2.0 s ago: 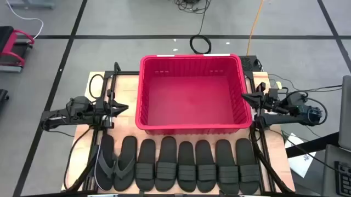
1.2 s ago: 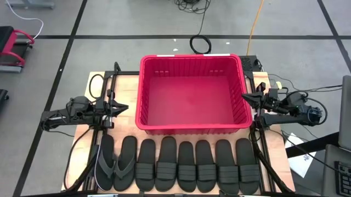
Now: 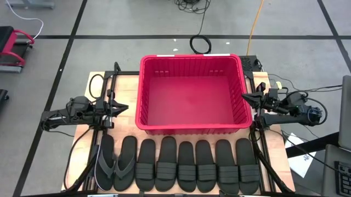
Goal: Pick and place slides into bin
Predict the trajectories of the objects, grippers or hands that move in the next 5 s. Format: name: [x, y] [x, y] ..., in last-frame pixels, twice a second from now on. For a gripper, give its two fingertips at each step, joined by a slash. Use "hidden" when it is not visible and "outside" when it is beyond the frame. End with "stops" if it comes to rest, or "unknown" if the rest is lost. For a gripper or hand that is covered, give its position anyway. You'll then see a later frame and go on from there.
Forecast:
robot's right gripper: [242, 95]/[242, 95] [242, 95]/[242, 95] [241, 95]/[241, 95] [238, 92]/[238, 92] [239, 106]/[238, 102] [259, 142]/[254, 137] [257, 155]/[253, 151] [248, 160]/[245, 156] [251, 171]/[247, 165] [251, 177]/[248, 172] [253, 177]/[253, 177]

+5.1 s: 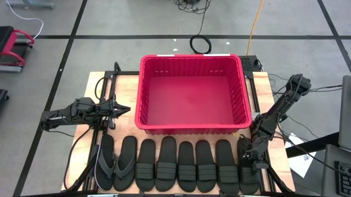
black slide sandal: [248, 166] [251, 167] [251, 167] [248, 164] [238, 139] [238, 91] [231, 80] [223, 80] [224, 92] [223, 97] [224, 100]
robot's right gripper: [255, 178]/[255, 178] [260, 179]/[260, 179] [265, 180]/[265, 180] [259, 180]/[259, 180] [240, 150]/[240, 150] [237, 99]/[237, 99] [231, 88]/[231, 88] [223, 90]/[223, 89] [225, 100]/[225, 100] [224, 105]/[224, 105] [225, 106]/[225, 106]

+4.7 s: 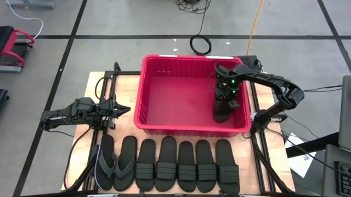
robot's right gripper: [224, 107]/[224, 107] [225, 105]/[225, 105] [226, 104]/[225, 103] [226, 102]/[226, 98] [223, 93]/[223, 89] [228, 78]/[228, 78] [231, 68]/[231, 68] [229, 69]/[229, 69] [216, 85]/[216, 85] [211, 100]/[211, 100] [215, 97]/[215, 97]

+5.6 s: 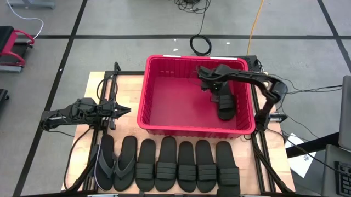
robot's left gripper: [131, 110]/[131, 111] [127, 104]/[126, 105] [121, 99]/[120, 100] [119, 97]/[119, 99] [118, 87]/[118, 88] [121, 86]/[121, 87] [125, 92]/[125, 93] [127, 95]/[127, 96] [128, 95]/[128, 96] [130, 98]/[130, 99] [130, 99]/[130, 100]
robot's right gripper: [213, 91]/[213, 91] [210, 70]/[210, 70] [229, 81]/[229, 81] [227, 86]/[227, 86] [224, 95]/[224, 95] [225, 100]/[225, 100] [220, 109]/[219, 108] [237, 144]/[233, 138] [242, 164]/[238, 158] [234, 174]/[231, 168] [226, 176]/[225, 171]

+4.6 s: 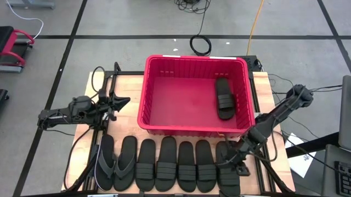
black slide sandal: [228, 170] [229, 172] [231, 174] [236, 178] [220, 147] [218, 92] [225, 77] [211, 88] [207, 98] [205, 104] [206, 105]
robot's left gripper: [130, 99]/[130, 100] [130, 100]/[130, 101] [130, 100]/[130, 101] [130, 100]/[130, 101] [130, 100]/[130, 101] [131, 100]/[131, 101] [131, 100]/[131, 101] [130, 97]/[131, 98] [134, 101]/[134, 102] [136, 103]/[136, 104] [136, 99]/[136, 100]
robot's right gripper: [230, 172]/[229, 166] [229, 179]/[228, 173] [235, 182]/[234, 182] [245, 192]/[245, 192] [230, 167]/[230, 167] [217, 103]/[217, 103] [226, 86]/[226, 86] [215, 96]/[215, 96] [214, 105]/[214, 105] [210, 111]/[210, 111] [210, 110]/[210, 110]

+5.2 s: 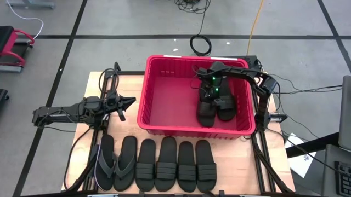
black slide sandal: [207, 105] [207, 103] [207, 102] [204, 98] [204, 98] [205, 98] [207, 98] stops
robot's left gripper: [136, 99]/[136, 100] [136, 99]/[136, 100] [136, 99]/[136, 100] [136, 99]/[136, 100] [136, 100]/[137, 101] [136, 100]/[137, 101] [136, 100]/[137, 101] [137, 105]/[137, 105] [132, 99]/[132, 100] [127, 98]/[127, 99] [162, 113]/[162, 113]
robot's right gripper: [211, 109]/[211, 109] [208, 106]/[208, 105] [208, 104]/[207, 101] [203, 93]/[202, 89] [190, 96]/[190, 95] [196, 103]/[196, 103] [200, 101]/[200, 101] [191, 84]/[191, 84] [208, 80]/[208, 80] [223, 91]/[223, 91] [231, 95]/[231, 95]

